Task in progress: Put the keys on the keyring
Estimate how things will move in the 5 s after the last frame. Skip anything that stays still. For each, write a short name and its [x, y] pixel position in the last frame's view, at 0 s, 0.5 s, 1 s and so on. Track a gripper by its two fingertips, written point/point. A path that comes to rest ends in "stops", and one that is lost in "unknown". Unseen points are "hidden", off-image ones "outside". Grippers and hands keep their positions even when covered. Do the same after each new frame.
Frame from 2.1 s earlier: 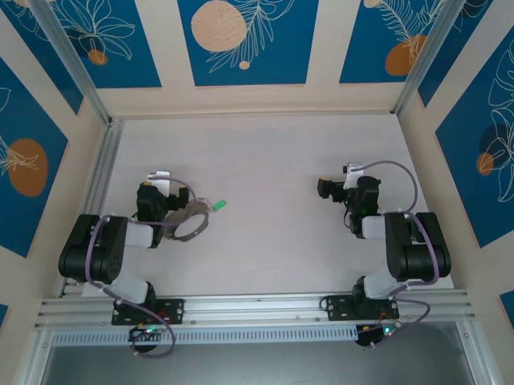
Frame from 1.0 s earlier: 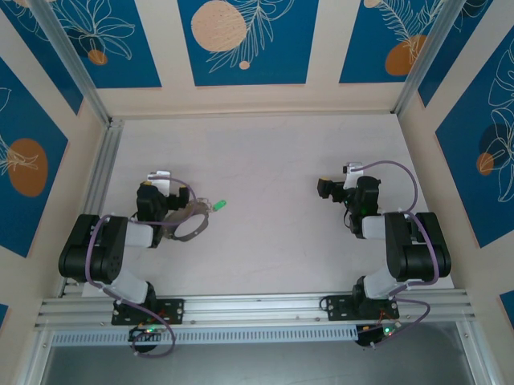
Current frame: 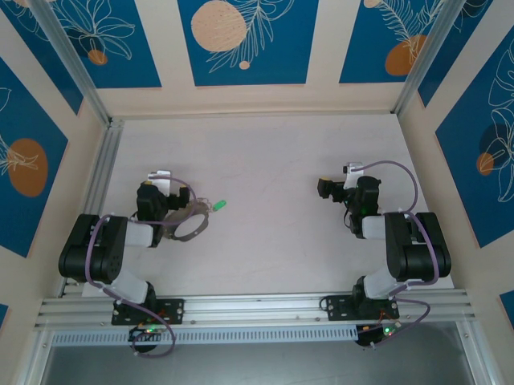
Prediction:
robot's left gripper: [156, 182]/[183, 184] [156, 182]/[183, 184] [156, 182]/[183, 184] [144, 169]/[173, 168] [162, 191]/[189, 186] [167, 221]/[183, 217] [199, 204]/[205, 204] [209, 197]/[214, 197] [208, 200]/[214, 201] [209, 204]/[214, 204] [207, 209]/[211, 209]
robot's right gripper: [324, 178]/[349, 177] [324, 178]/[349, 177] [324, 178]/[349, 177] [326, 160]/[353, 162] [276, 191]/[299, 187] [262, 207]/[281, 199] [265, 202]/[284, 196] [268, 201]/[286, 196] [270, 196]/[288, 192] stops

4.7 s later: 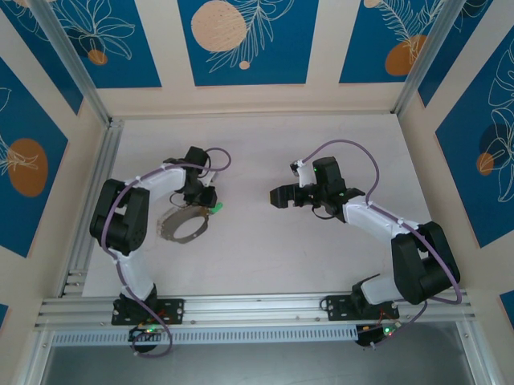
large metal keyring plate: [184, 222] [183, 223] [184, 224] [185, 224] [185, 225] [233, 204] [253, 201] [254, 211] [250, 215] [247, 219] [243, 223]
key with green tag: [214, 209] [215, 209] [215, 209] [215, 209] [215, 209] [236, 201] [245, 202] [246, 208] [249, 211] [253, 215] [256, 219]
robot's left gripper: [209, 205]/[213, 206] [207, 210]/[210, 210] [208, 209]/[209, 209] [207, 207]/[210, 208] [209, 210]/[209, 210] [220, 191]/[220, 191] [228, 185]/[228, 185] [234, 187]/[234, 187] [243, 191]/[243, 191] [244, 195]/[244, 195] [246, 195]/[246, 195]
robot's right gripper: [270, 196]/[288, 191] [271, 194]/[289, 190] [272, 192]/[290, 187] [275, 190]/[293, 184] [282, 188]/[301, 183] [282, 197]/[296, 187] [272, 191]/[271, 174] [257, 191]/[255, 179] [252, 203]/[249, 191] [249, 203]/[248, 195] [247, 196]/[247, 196]

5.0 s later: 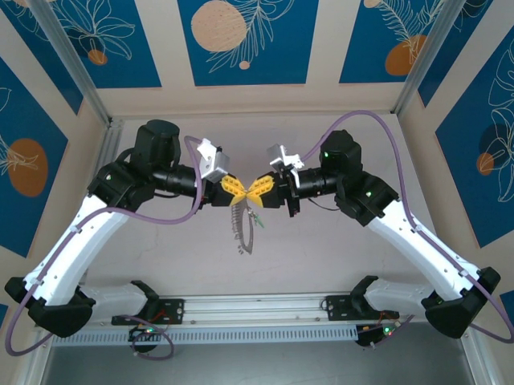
large metal keyring plate: [243, 223] [258, 217] [257, 206] [253, 212] [257, 209] [258, 212] [259, 215] [260, 217] [261, 222] [269, 219] [262, 206]
key with green tag: [256, 219] [251, 219] [259, 213] [266, 212] [258, 212] hidden hidden [267, 218] [259, 221] [272, 220] [266, 215]
robot's left gripper: [246, 195]/[246, 195] [247, 190]/[246, 202] [247, 183]/[246, 196] [253, 175]/[252, 188] [257, 177]/[256, 183] [255, 180]/[255, 180] [261, 194]/[261, 194] [260, 195]/[260, 195] [259, 195]/[259, 195] [256, 180]/[256, 190] [257, 178]/[256, 188]
robot's right gripper: [247, 196]/[247, 196] [256, 191]/[256, 191] [259, 187]/[259, 186] [260, 185]/[260, 185] [258, 183]/[258, 182] [262, 198]/[263, 178] [268, 201]/[271, 182] [264, 198]/[265, 192] [261, 196]/[261, 196] [266, 195]/[266, 194] [267, 188]/[267, 188]

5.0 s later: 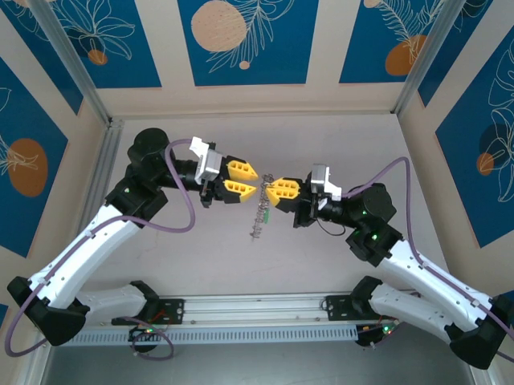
large metal keyring plate: [262, 206] [254, 209] [255, 205] [256, 212] [262, 217] [258, 219] [263, 221] [262, 221] [263, 221] [268, 216] [274, 212]
key with green tag: [266, 215] [262, 213] [263, 210] [262, 214] hidden [266, 215] [268, 216] [271, 216] [272, 217] [269, 218] [281, 217]
robot's left gripper: [257, 178]/[256, 188] [262, 175]/[260, 184] [261, 181]/[261, 181] [264, 184]/[264, 184] [260, 193]/[260, 193] [261, 195]/[261, 195] [262, 195]/[262, 195] [264, 196]/[264, 196] [261, 192]/[260, 203] [267, 186]/[266, 198] [271, 188]/[271, 188]
robot's right gripper: [267, 188]/[267, 188] [264, 188]/[264, 187] [261, 187]/[264, 176] [268, 194]/[272, 181] [265, 200]/[268, 189] [263, 199]/[265, 192] [262, 199]/[263, 195] [266, 198]/[266, 197] [272, 196]/[272, 196] [275, 193]/[275, 192] [274, 189]/[274, 188]

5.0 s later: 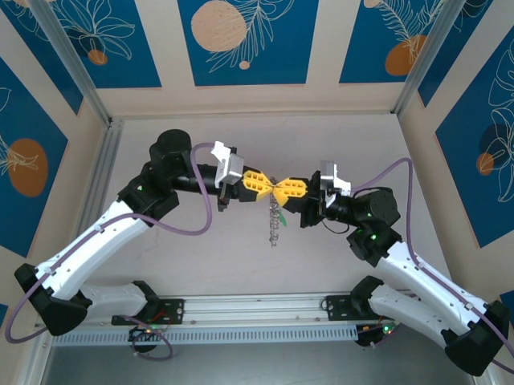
large metal keyring plate: [274, 212] [267, 209] [257, 217] [258, 222] [261, 221] [266, 217] [268, 217] [274, 211] [270, 209] [264, 220] [263, 229]
key with green tag: [281, 217] [271, 220] [255, 222] [260, 224] [266, 225] [272, 223] [275, 219] [278, 216] [277, 215] [268, 224] [266, 235]
robot's left gripper: [271, 188]/[271, 188] [267, 184]/[267, 184] [261, 197]/[261, 197] [261, 201]/[261, 201] [261, 201]/[261, 202] [259, 194]/[259, 204] [266, 185]/[265, 196] [271, 184]/[270, 191] [271, 186]/[271, 186] [266, 199]/[266, 199] [257, 214]/[257, 214]
robot's right gripper: [274, 189]/[274, 188] [271, 198]/[277, 182] [268, 206]/[272, 194] [264, 205]/[266, 195] [264, 202]/[264, 202] [274, 197]/[274, 197] [277, 193]/[277, 192] [275, 186]/[275, 186] [276, 184]/[276, 183] [296, 187]/[316, 163] [351, 175]/[373, 183]

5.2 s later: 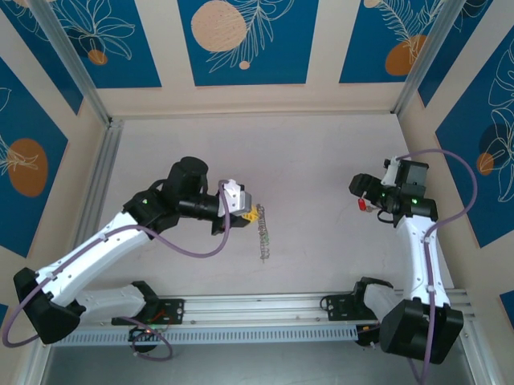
large metal keyring plate: [263, 232] [261, 225] [259, 218] [258, 212] stops
key with green tag: [267, 238] [266, 229] [265, 220] [264, 213] [260, 213] stops
key with red tag: [368, 207] [368, 207] [368, 207] [368, 207] [368, 207] [367, 207] [366, 207] [365, 208] [365, 208] [346, 208] [332, 209]
robot's left gripper: [257, 216]/[257, 216] [258, 207]/[258, 207] [254, 194]/[254, 194] stops
robot's right gripper: [355, 184]/[377, 193] [355, 193]/[373, 201] [355, 202]/[367, 206] [359, 204]/[368, 206] [363, 206]/[368, 208] [365, 207]/[366, 207] [350, 206]/[350, 206] [349, 200]/[366, 206] [353, 203]/[368, 208] [336, 205]/[348, 207] [322, 207]/[330, 208]

